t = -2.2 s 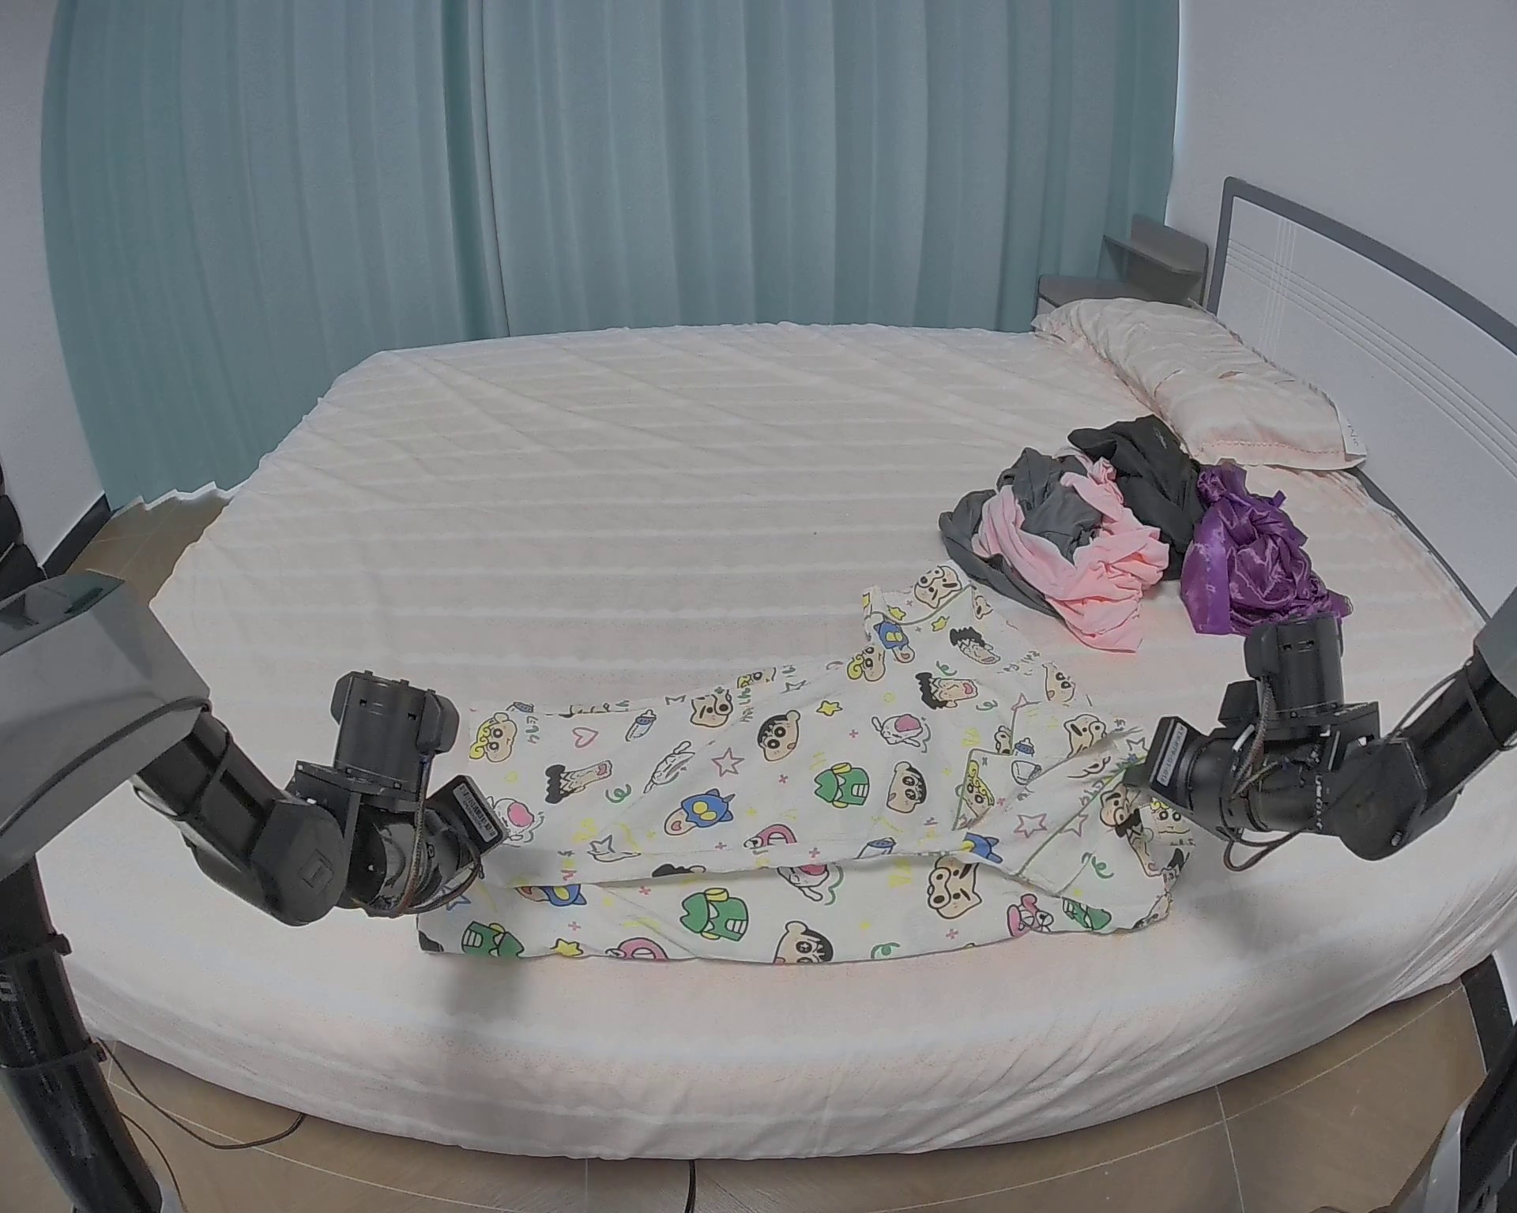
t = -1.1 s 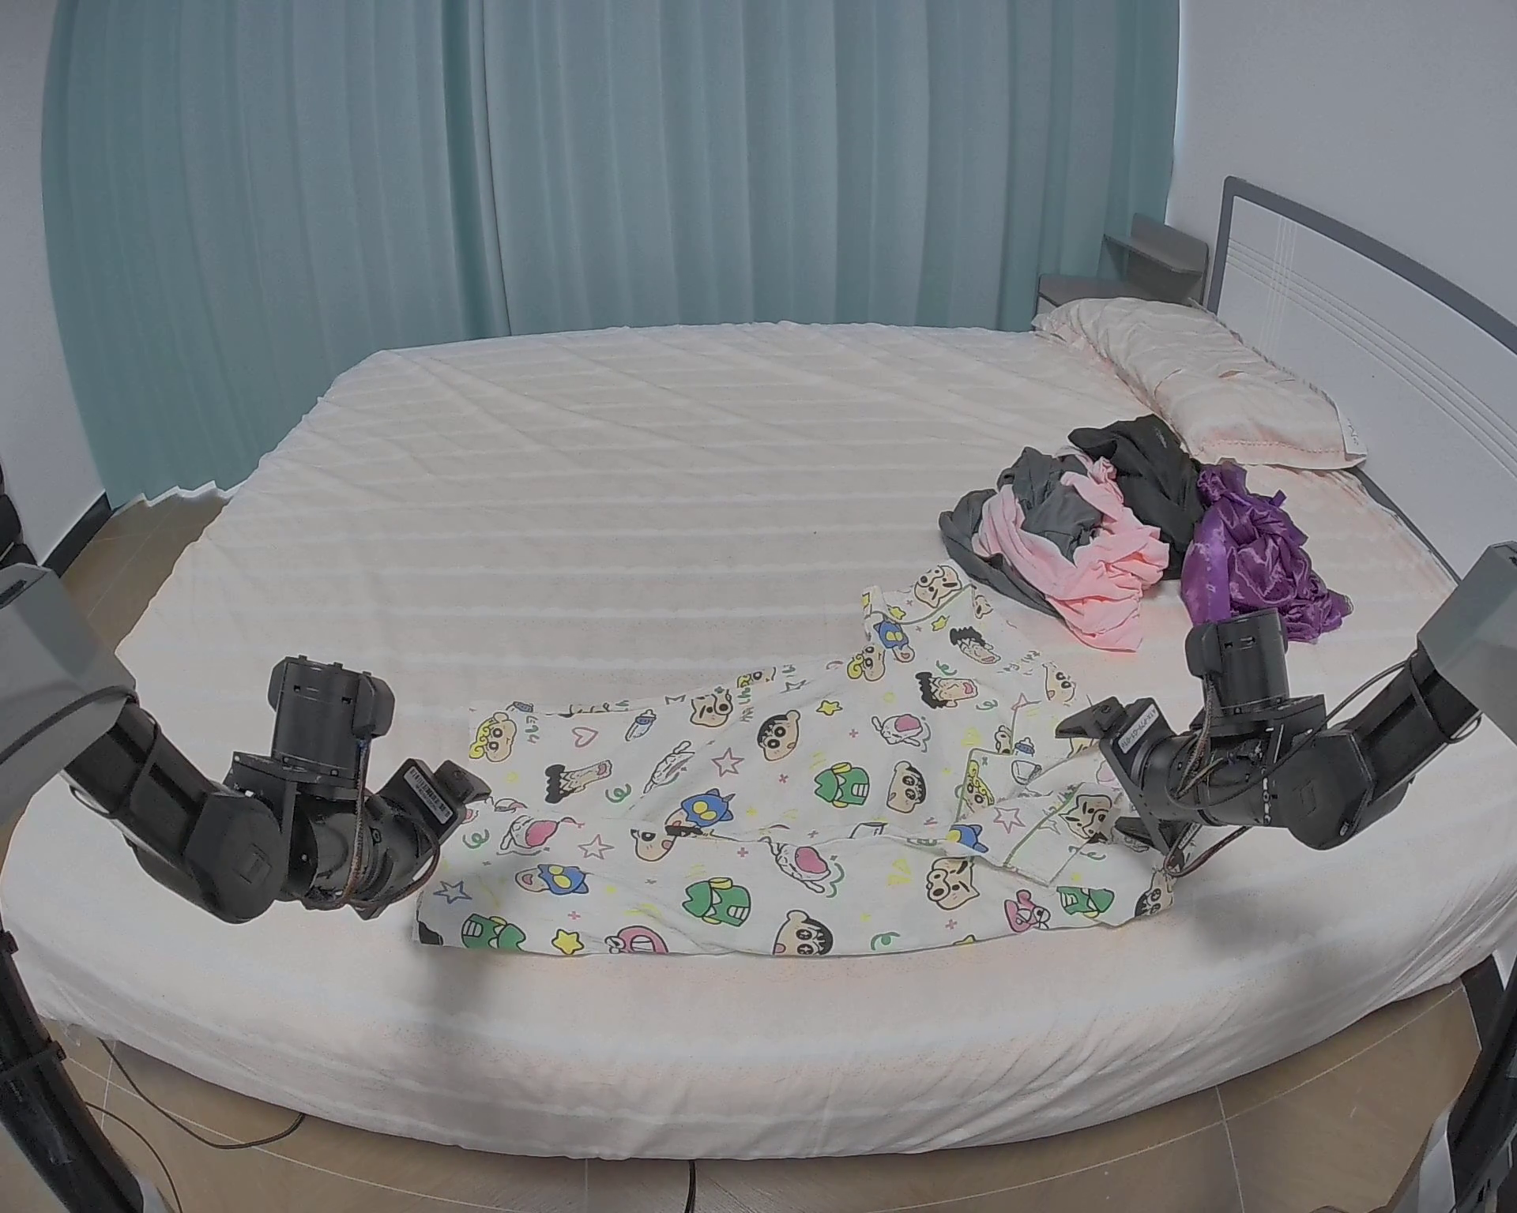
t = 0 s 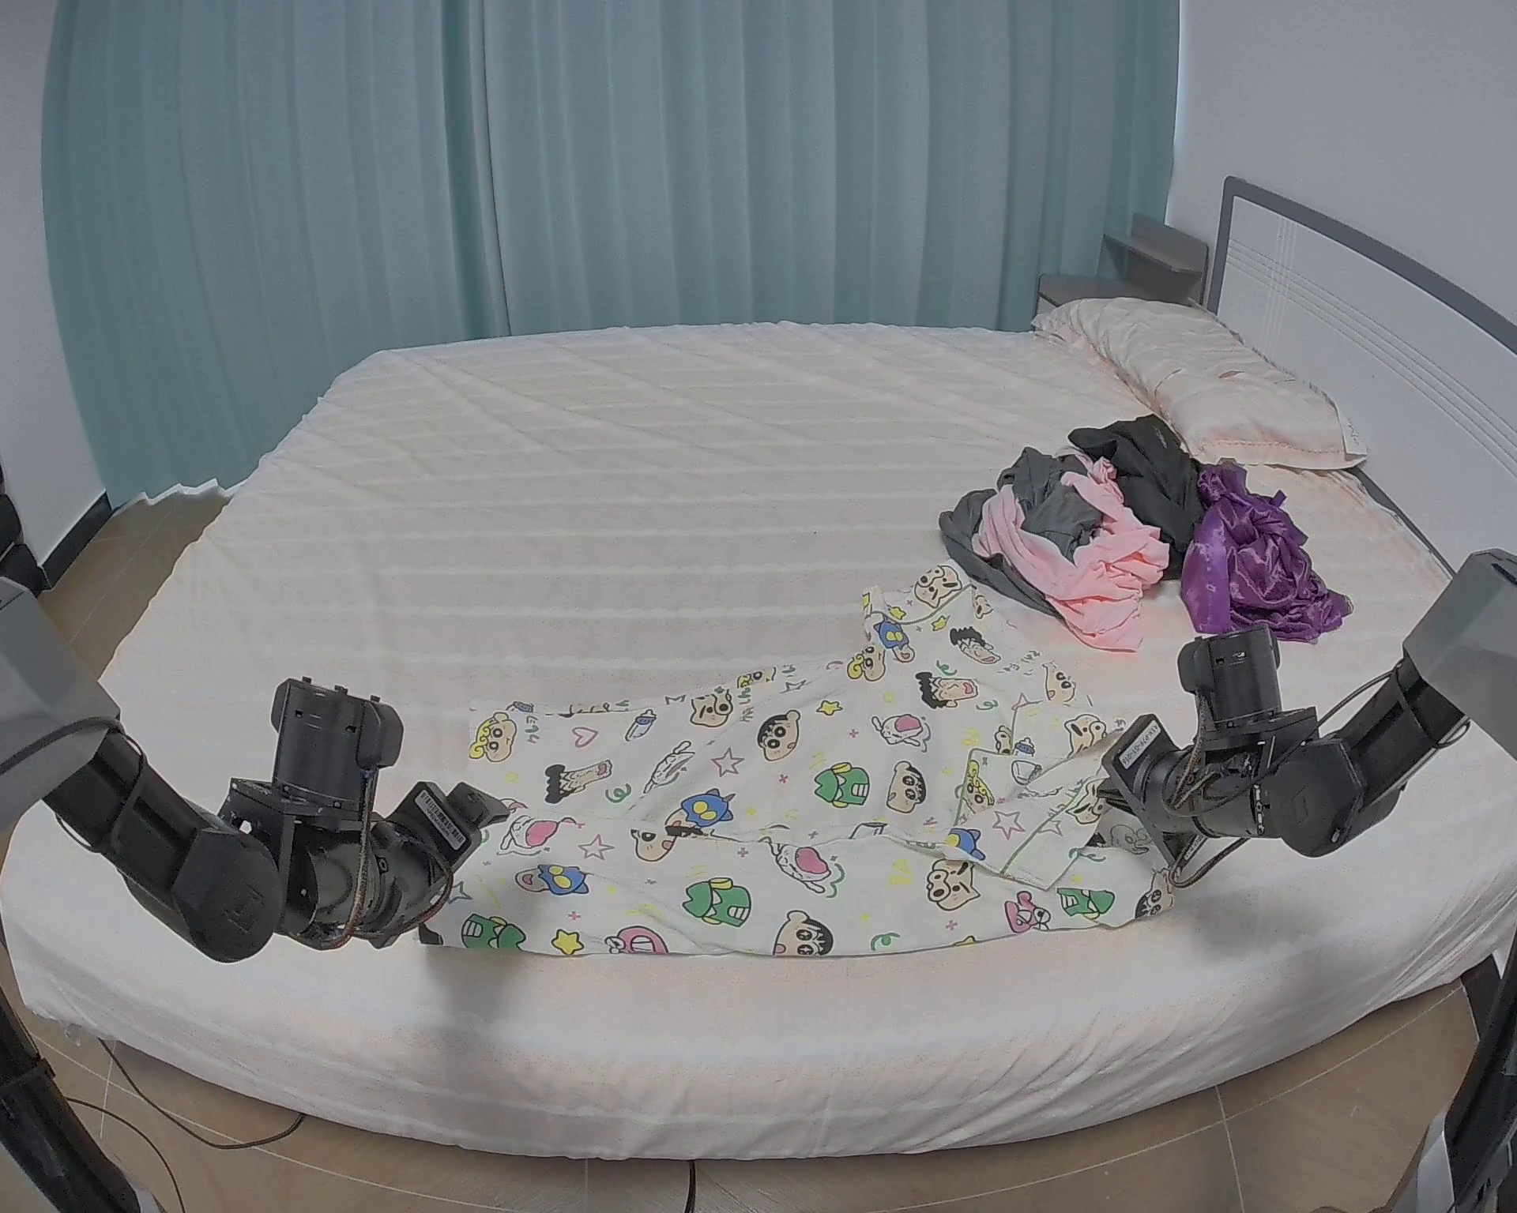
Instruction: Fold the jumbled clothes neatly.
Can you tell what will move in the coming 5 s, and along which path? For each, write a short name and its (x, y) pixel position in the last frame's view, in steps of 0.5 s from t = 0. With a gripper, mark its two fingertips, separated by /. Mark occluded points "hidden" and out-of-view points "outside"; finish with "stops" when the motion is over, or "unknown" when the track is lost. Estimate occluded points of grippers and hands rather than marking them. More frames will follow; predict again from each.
white cartoon-print pajama garment: (839, 801) (841, 803) (841, 803) (841, 803) (843, 805) (844, 806) (845, 814) (847, 833) (850, 869) (851, 911) (851, 917)
robot's left gripper: (425, 900)/(502, 816) (455, 917)/(533, 833) (457, 923)/(536, 841) (457, 925)/(536, 842) (457, 925)/(536, 842) (454, 920)/(533, 838) (447, 910)/(528, 826) (447, 908)/(527, 823) (448, 910)/(529, 826) (434, 921)/(527, 854) (379, 962)/(476, 952)
robot's right gripper: (1103, 790)/(1106, 794) (1121, 833)/(1125, 837) (1135, 795)/(1139, 800) (1139, 799)/(1144, 803) (1118, 845)/(1157, 873) (1074, 847)/(1173, 911) (1112, 839)/(1194, 905) (1117, 866)/(1195, 930) (1117, 871)/(1196, 934) stops

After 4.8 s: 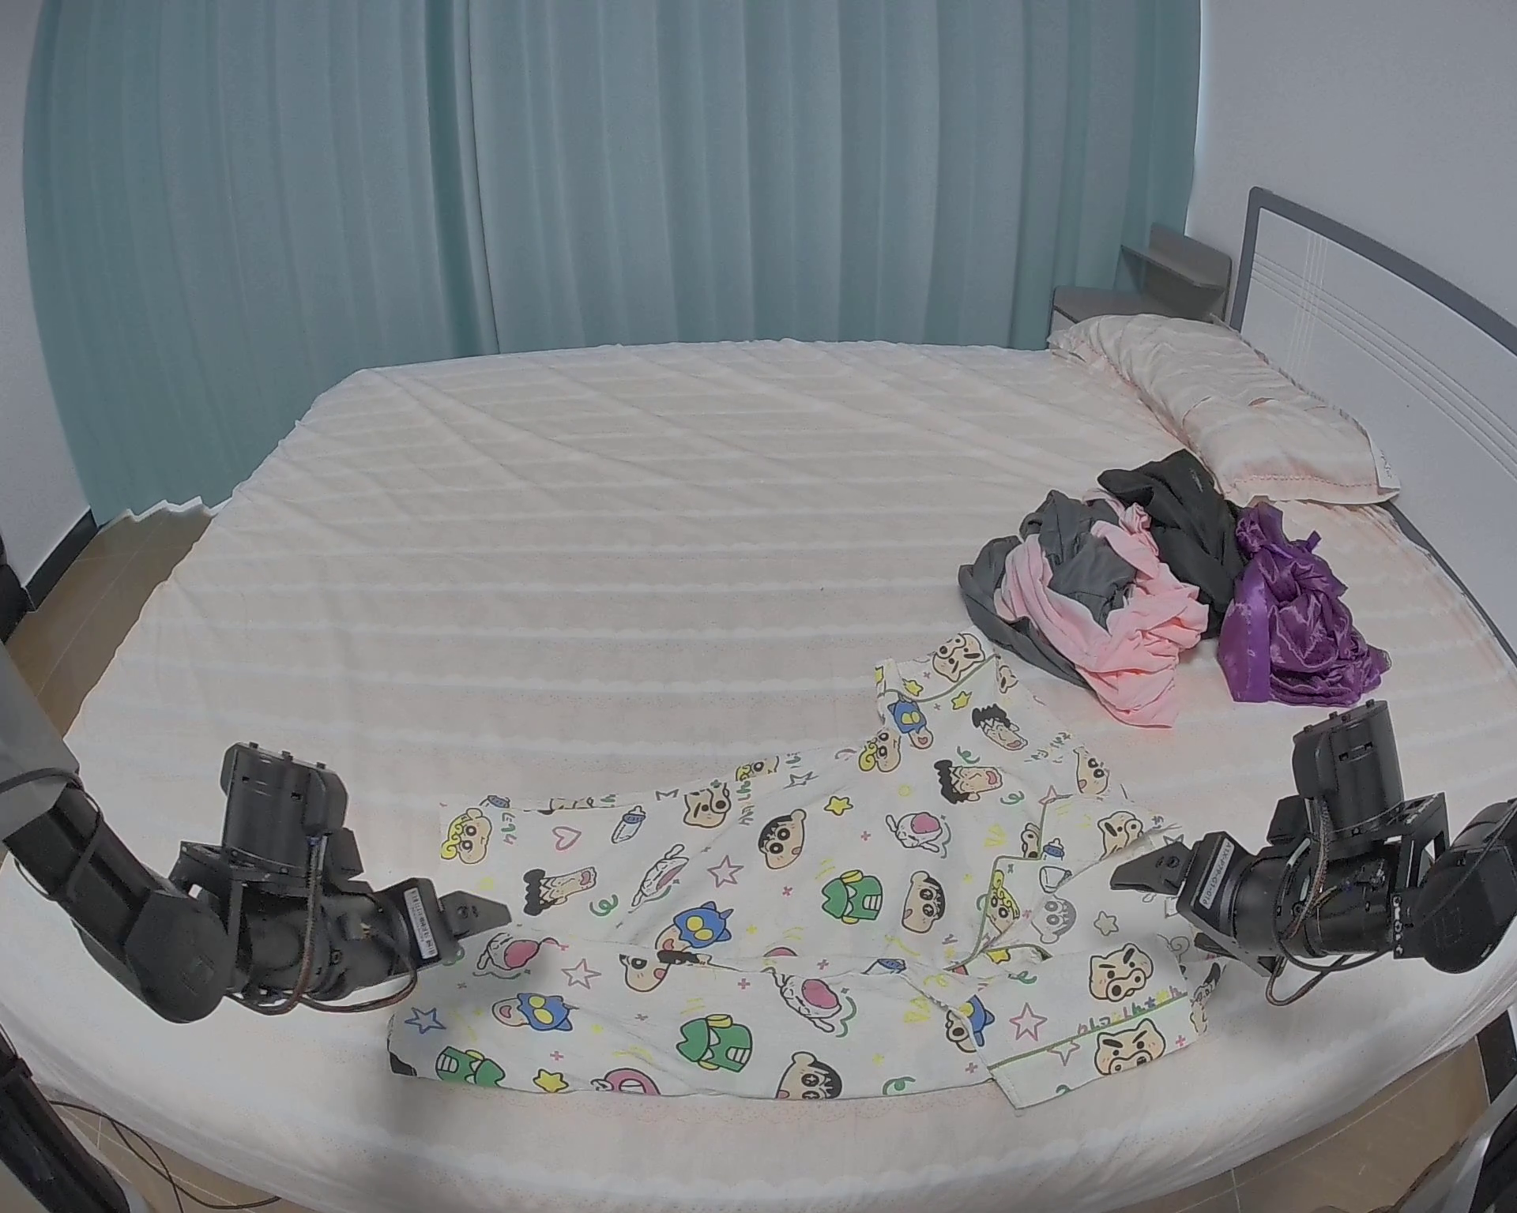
robot's left gripper: (407, 951)/(506, 916) (366, 990)/(459, 982) (412, 1018)/(438, 1016) (405, 1064)/(411, 1064) (386, 1068)/(420, 1072) (360, 1004)/(456, 992) (403, 994)/(499, 977) (446, 986)/(451, 984) (442, 986)/(448, 984) (443, 985)/(448, 984) (430, 985)/(435, 984)
robot's right gripper: (1118, 877)/(1198, 936) (1113, 893)/(1195, 947) (1110, 899)/(1194, 953) (1106, 904)/(1190, 957) (1106, 908)/(1191, 960) (1107, 911)/(1192, 961) (1106, 917)/(1192, 966) (1115, 915)/(1201, 958) (1104, 929)/(1181, 934) (1106, 949)/(1121, 950) (1132, 957)/(1135, 958)

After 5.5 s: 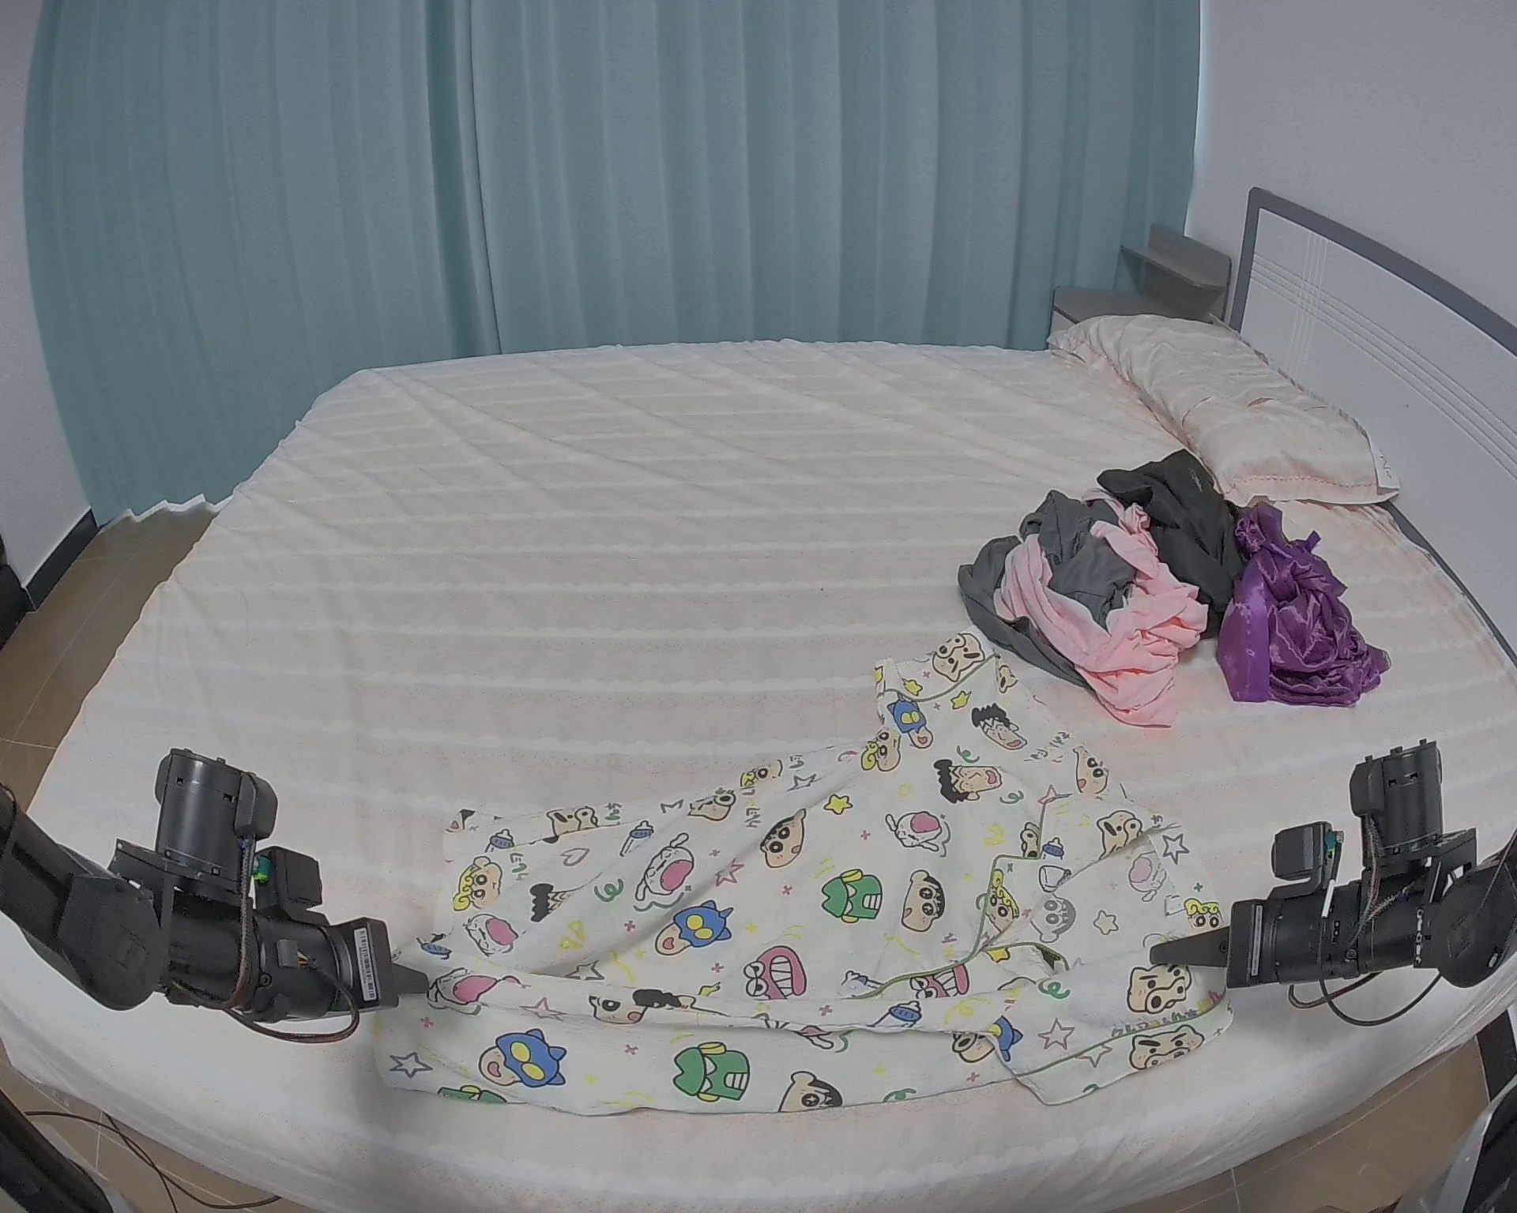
robot's left gripper: (417, 985)/(423, 984) (382, 963)/(478, 944) (407, 963)/(500, 947) (441, 973)/(446, 972) (405, 990)/(475, 980) (423, 987)/(447, 984) (424, 983)/(435, 982) (417, 986)/(425, 985) (405, 982)/(411, 982) (387, 999)/(394, 999) (383, 1052)/(390, 1053)
robot's right gripper: (1155, 952)/(1158, 952) (1144, 948)/(1148, 948) (1142, 953)/(1145, 953) (1142, 954)/(1145, 954) (1143, 953)/(1146, 953) (1142, 952)/(1146, 952) (1142, 952)/(1146, 952) (1145, 948)/(1148, 948) (1156, 929)/(1159, 929) (1169, 926)/(1173, 926) (1182, 935)/(1185, 935)

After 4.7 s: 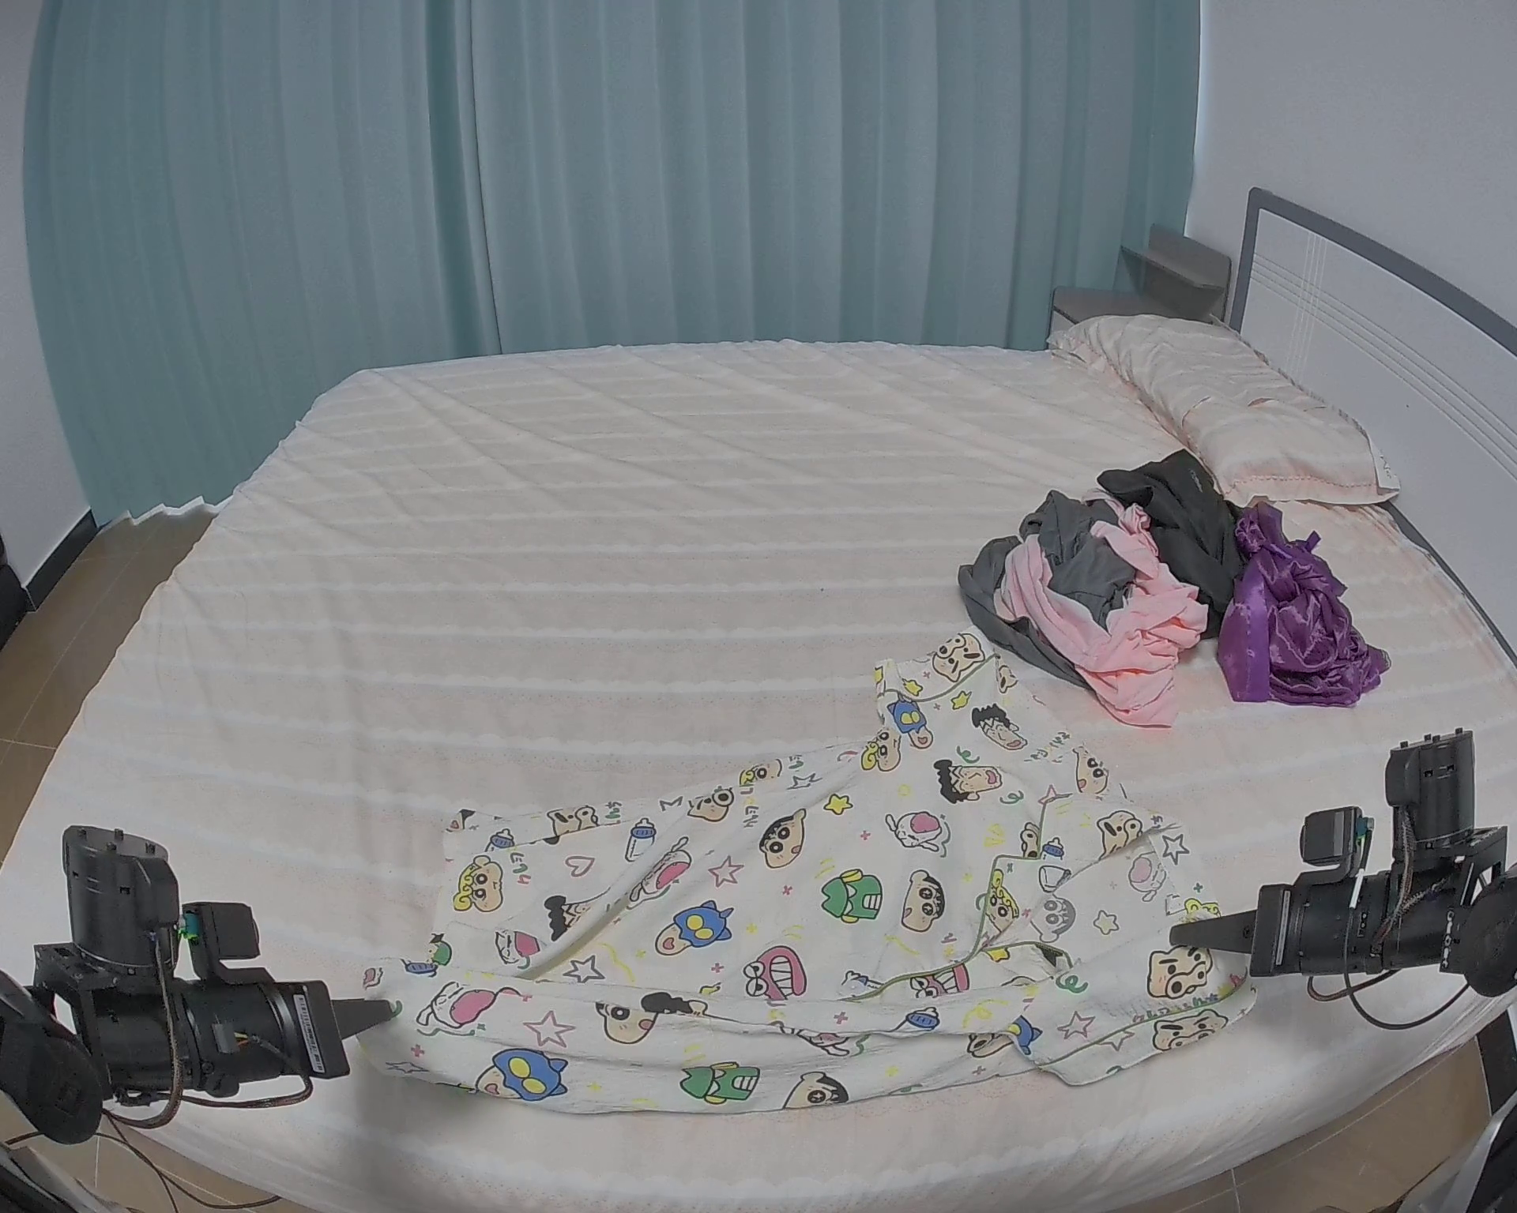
robot's left gripper: (381, 1009)/(387, 1009) (385, 1071)/(391, 1072) (401, 1012)/(408, 1011) (431, 961)/(437, 959) (432, 970)/(466, 954) (377, 953)/(461, 904) (344, 925)/(417, 861) (366, 881)/(439, 816) (422, 888)/(493, 832) (467, 858)/(472, 854) (471, 794)/(476, 791)
robot's right gripper: (1175, 932)/(1178, 932) (1186, 921)/(1189, 921) (1176, 879)/(1179, 879) (1146, 864)/(1150, 865) (1112, 886)/(1140, 893) (1125, 832)/(1192, 882) (1157, 833)/(1216, 902) (1151, 846)/(1211, 912) (1148, 853)/(1209, 919) (1146, 858)/(1208, 923) (1141, 863)/(1204, 928)

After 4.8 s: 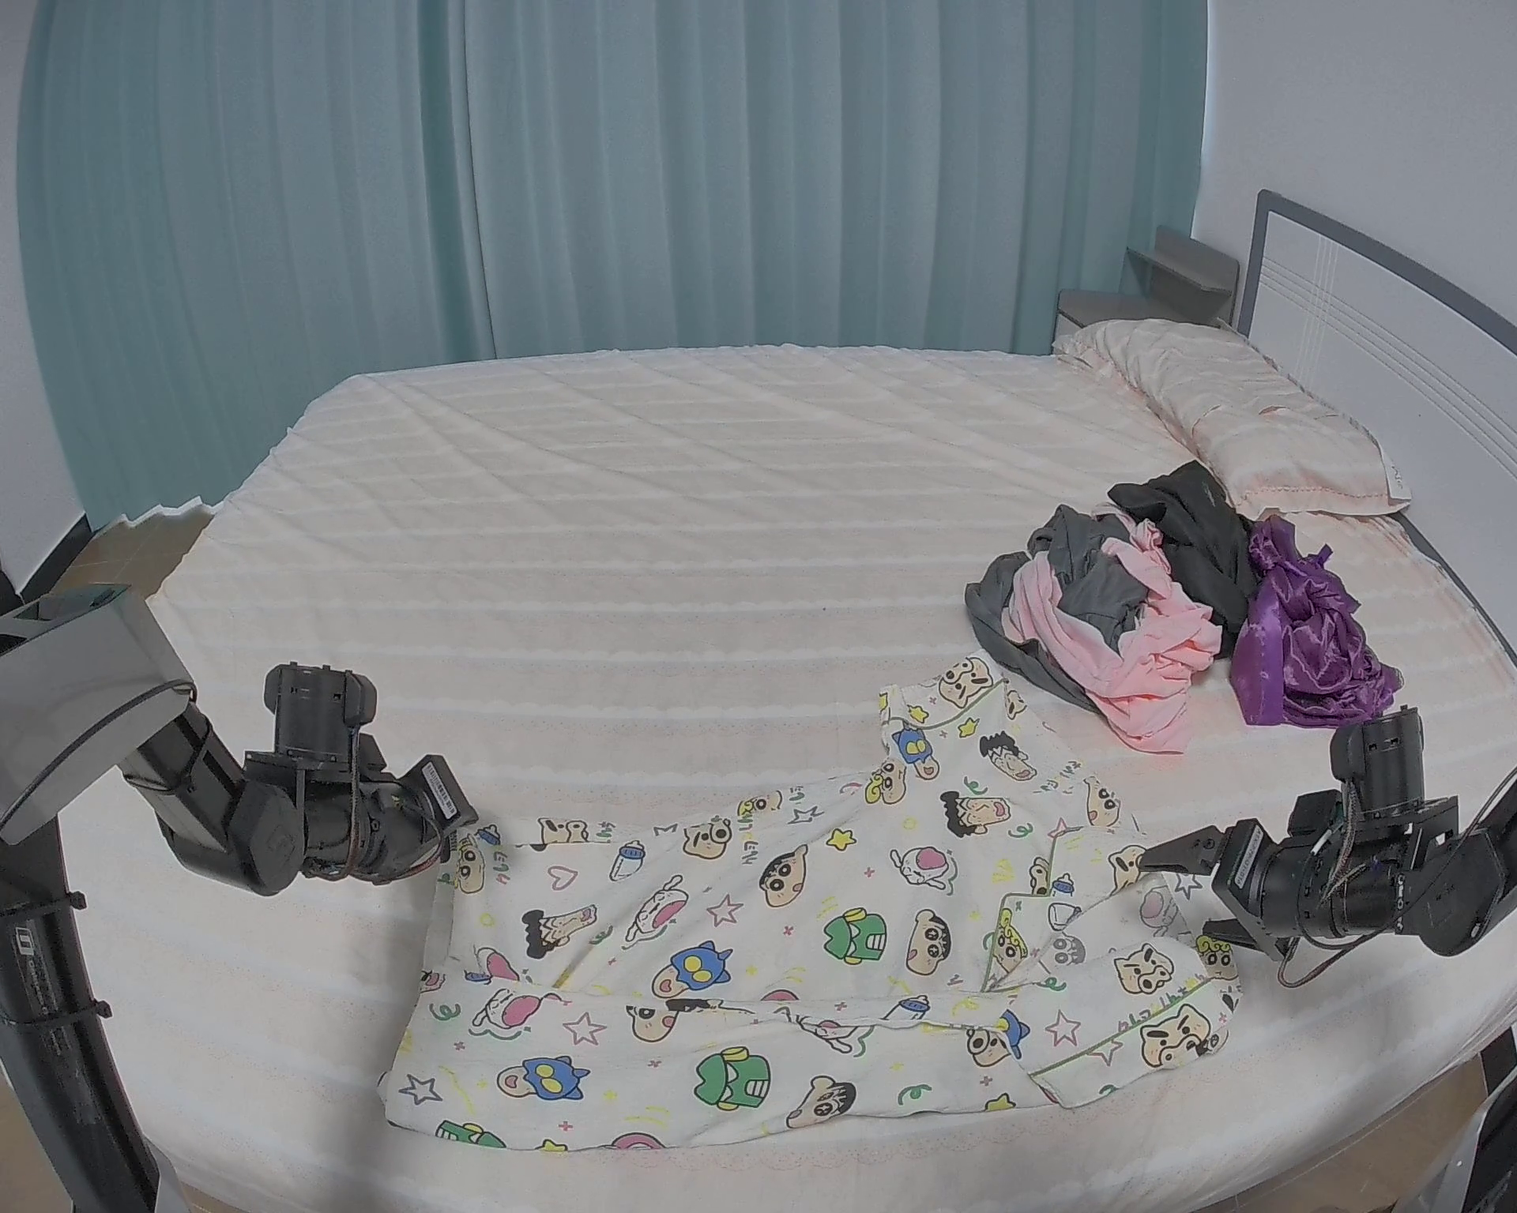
white cartoon-print pajama garment: (849, 950) (837, 941) (836, 940) (835, 939) (833, 937) (829, 931) (827, 929) (827, 929) (827, 927) stops
robot's left gripper: (470, 821)/(474, 817) (474, 761)/(479, 757) (442, 789)/(494, 742) (447, 815)/(514, 751) (471, 779)/(475, 776) (457, 748)/(461, 745) (449, 743)/(453, 739) (446, 747)/(450, 742) (446, 745)/(450, 741) (442, 733)/(446, 729) (440, 713)/(443, 709)
robot's right gripper: (1145, 861)/(1206, 926) (1140, 865)/(1202, 929) (1139, 868)/(1201, 932) (1138, 875)/(1201, 938) (1135, 848)/(1197, 913) (1073, 718)/(1141, 778) (1010, 698)/(1089, 730) (979, 694)/(1055, 720) (1012, 714)/(1019, 716) (1029, 693)/(1033, 694) (1045, 679)/(1049, 681)

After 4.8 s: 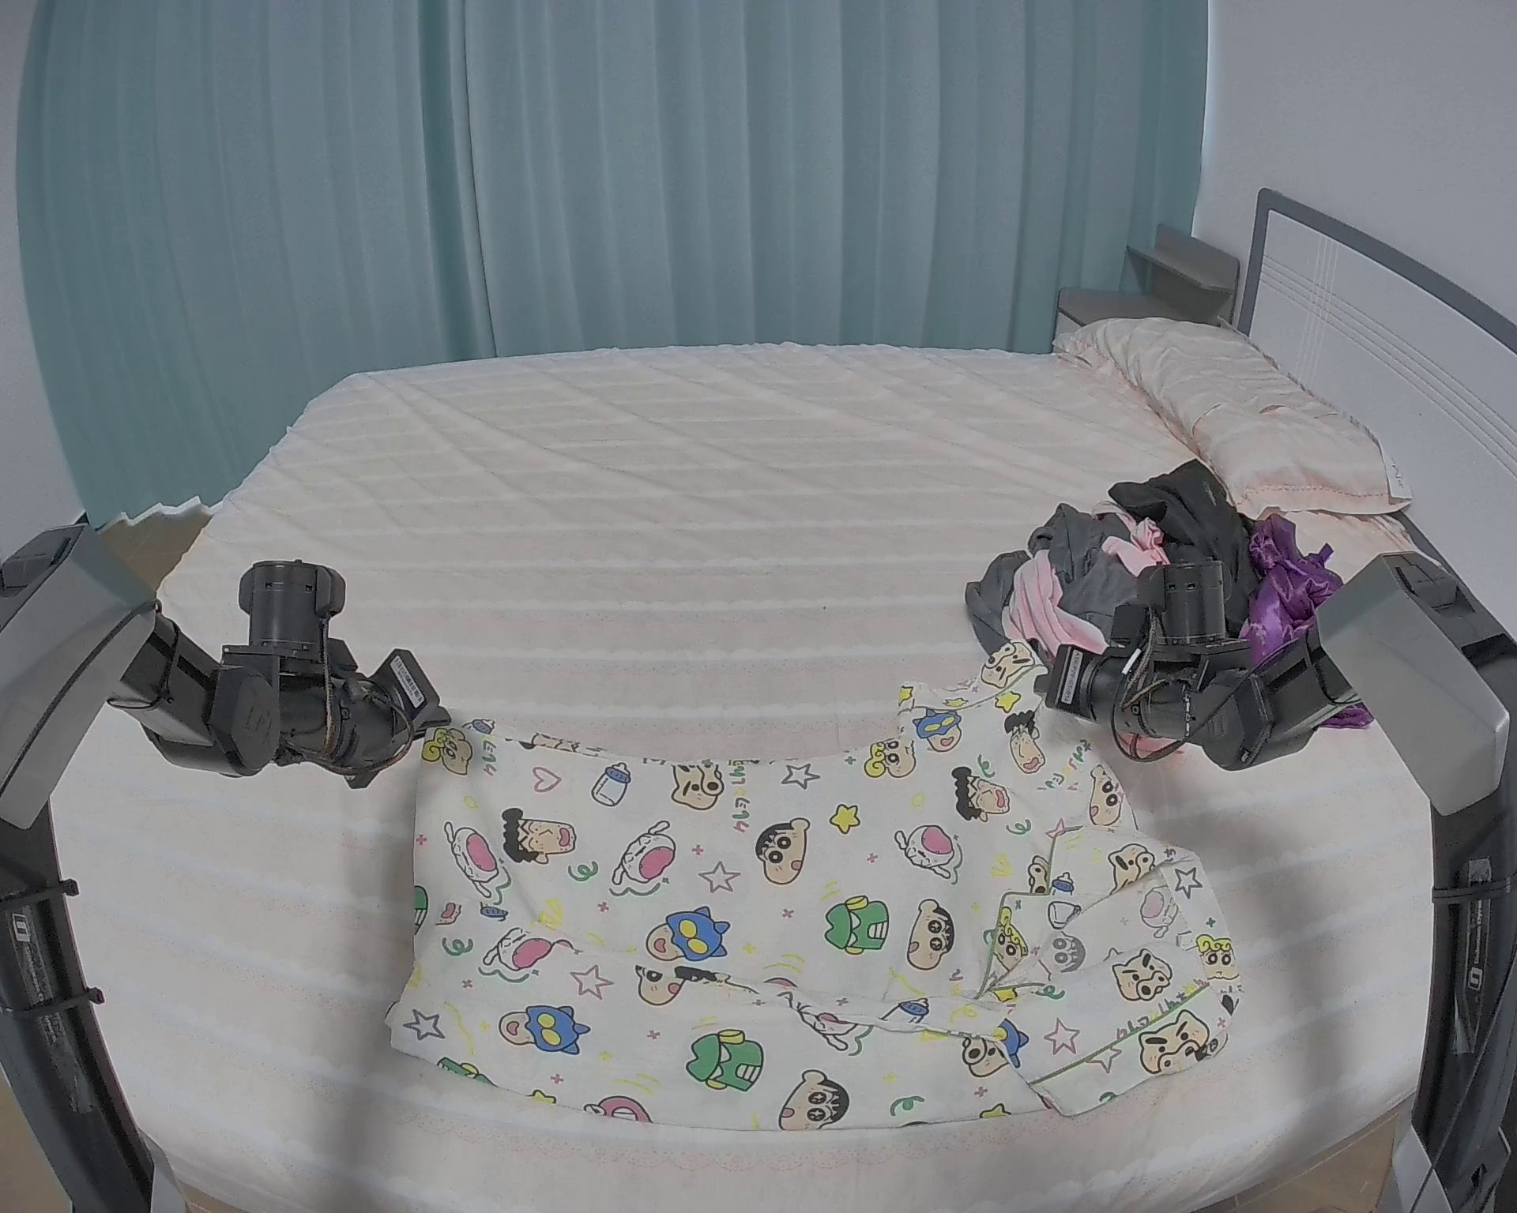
white cartoon-print pajama garment: (827, 917) (830, 914) (827, 914) (827, 960) (828, 977) stops
robot's left gripper: (440, 724)/(443, 719) (443, 724)/(447, 720) (430, 736)/(435, 732) (414, 808)/(418, 805) (417, 906)/(422, 903) (383, 948)/(468, 916) (356, 943)/(433, 882) (367, 951)/(439, 881) (383, 960)/(454, 889) stops
robot's right gripper: (1041, 684)/(1045, 685) (1050, 684)/(1054, 685) (1078, 707)/(1082, 708) (1119, 813)/(1123, 814) (1131, 929)/(1135, 929) (1103, 924)/(1180, 942) (1103, 900)/(1178, 935) (1111, 871)/(1181, 907) (1085, 838)/(1160, 869) (1102, 851)/(1122, 856) (1112, 803)/(1117, 805)

